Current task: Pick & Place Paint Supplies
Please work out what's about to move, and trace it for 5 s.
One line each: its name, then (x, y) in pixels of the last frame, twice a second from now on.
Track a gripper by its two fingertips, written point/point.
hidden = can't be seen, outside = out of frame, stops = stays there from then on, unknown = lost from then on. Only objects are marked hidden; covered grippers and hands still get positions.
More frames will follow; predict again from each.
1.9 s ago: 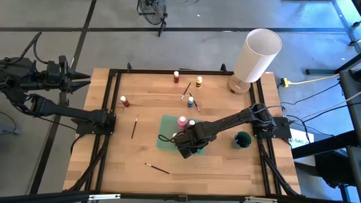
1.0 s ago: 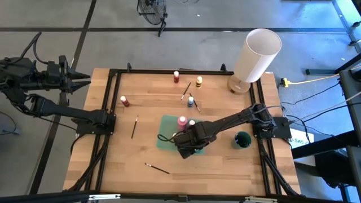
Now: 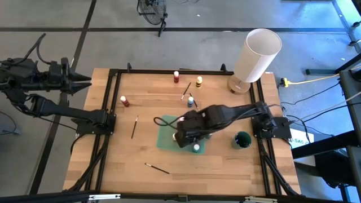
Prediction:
robot's left gripper: (94, 80)/(94, 84) (94, 77)/(94, 82) (110, 71)/(112, 76) (127, 70)/(129, 74) (132, 72)/(134, 76) (131, 71)/(133, 74) (118, 66)/(120, 71) (88, 52)/(91, 57) (78, 44)/(82, 49) stops
robot's right gripper: (187, 138)/(195, 135) (193, 110)/(200, 108) (212, 74)/(218, 71) (238, 80)/(243, 76) (234, 89)/(239, 83) (229, 92)/(234, 87) (215, 99)/(222, 95) (204, 103)/(211, 96) (199, 107)/(206, 101) (198, 116)/(204, 109) (197, 115)/(204, 110)

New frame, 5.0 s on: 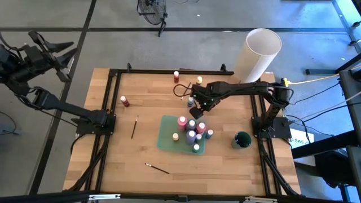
robot's left gripper: (77, 43)/(80, 48) (76, 42)/(80, 47) (72, 43)/(74, 49) (74, 42)/(76, 47) (69, 39)/(71, 45) stops

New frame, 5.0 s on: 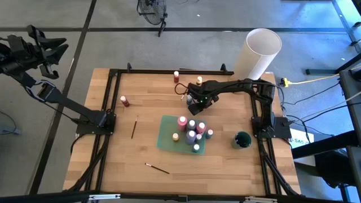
black-handled paintbrush: (195, 102) (195, 102) (195, 102) (195, 101) (197, 98) (198, 93) (199, 86) (187, 81) (177, 79) (172, 80) (170, 82)
robot's left gripper: (68, 40)/(70, 45) (68, 40)/(70, 45) (68, 40)/(70, 46) (71, 42)/(73, 47) (71, 44)/(72, 50) (71, 45)/(72, 51) (86, 57)/(87, 63) (114, 66)/(116, 71) (142, 73)/(142, 75) (156, 81)/(156, 83) (164, 84)/(164, 88)
robot's right gripper: (200, 111)/(203, 109) (202, 111)/(203, 109) (205, 111)/(205, 111) (204, 110)/(204, 110) (206, 108)/(206, 108) (208, 104)/(208, 104) (207, 98)/(207, 98) (195, 94)/(195, 94) (182, 98)/(182, 98) (176, 98)/(176, 98) (176, 100)/(176, 100)

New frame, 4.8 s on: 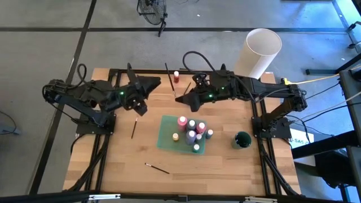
black-handled paintbrush: (170, 81) (170, 82) (170, 83) (170, 82) (170, 81) (170, 85) (171, 90) (172, 95) (176, 96) (177, 95) (179, 95)
robot's left gripper: (161, 78)/(161, 81) (169, 83)/(167, 86) (172, 78)/(170, 80) (174, 79)/(172, 80) (176, 77)/(175, 78) (167, 75)/(167, 76) (170, 96)/(170, 97) (177, 100)/(177, 101) (182, 99)/(182, 99) stops
robot's right gripper: (176, 99)/(176, 99) (176, 100)/(176, 100) (176, 101)/(176, 101) (176, 101)/(176, 101) (176, 101)/(176, 101) (175, 107)/(176, 103) (176, 100)/(176, 91) (176, 96)/(176, 86) stops

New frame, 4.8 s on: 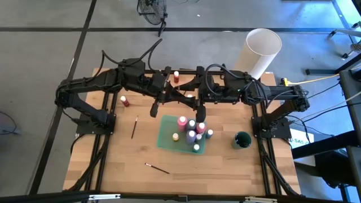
black-handled paintbrush: (179, 95) (179, 95) (179, 95) (194, 97) (213, 99) (235, 103) (249, 115) (245, 128) (243, 130) (243, 131) (242, 134)
robot's left gripper: (185, 98)/(185, 99) (185, 98)/(185, 99) (185, 98)/(184, 99) (186, 95)/(184, 101) (182, 85)/(181, 94) (179, 76)/(179, 84) (176, 72)/(176, 79) (176, 72)/(176, 79) (178, 74)/(178, 81) stops
robot's right gripper: (174, 97)/(175, 88) (174, 94)/(174, 90) (174, 93)/(174, 92) (176, 94)/(176, 93) (202, 91)/(202, 90) (232, 97)/(232, 96) (246, 112)/(246, 111) (242, 129)/(242, 128) stops

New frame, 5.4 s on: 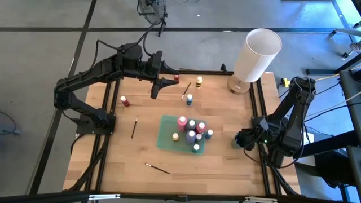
robot's left gripper: (180, 74)/(179, 82) (178, 77)/(177, 85) (168, 79)/(168, 87) (134, 73)/(136, 79) (124, 71)/(129, 75) (120, 72)/(127, 78) (119, 90)/(126, 96) (119, 95)/(127, 100) (119, 99)/(127, 103) stops
robot's right gripper: (239, 132)/(242, 130) (238, 132)/(243, 127) (237, 116)/(242, 108) (238, 103)/(244, 97) (238, 99)/(245, 92) (237, 100)/(244, 93) (237, 95)/(245, 89) (236, 92)/(244, 86) (231, 97)/(238, 90) stops

